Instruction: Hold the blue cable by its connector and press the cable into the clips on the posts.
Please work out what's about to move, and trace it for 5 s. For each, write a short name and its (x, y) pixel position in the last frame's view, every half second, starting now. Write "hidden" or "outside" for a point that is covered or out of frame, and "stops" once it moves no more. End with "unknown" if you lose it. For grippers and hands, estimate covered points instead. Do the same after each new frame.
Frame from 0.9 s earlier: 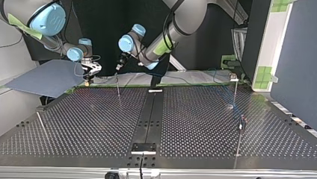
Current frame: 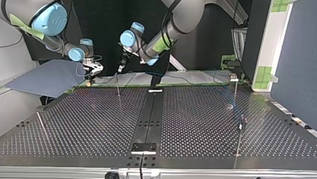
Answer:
robot's left gripper: (121, 69) (122, 67) (121, 67) (121, 66) (123, 67) (125, 68) (126, 66) (126, 70) (128, 71) (131, 69) (135, 65)

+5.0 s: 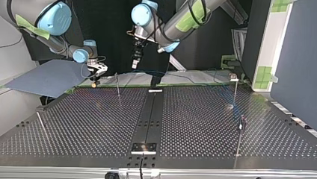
blue cable: (183, 77) (183, 77) (182, 77) (181, 79) (179, 80) (177, 80) stops
robot's left gripper: (135, 65) (140, 61) (147, 57) (153, 55) (160, 47) (167, 36) (171, 30) stops
robot's right gripper: (97, 84) (96, 84) (96, 85) (91, 87) (85, 86) (83, 88) (81, 90) stops

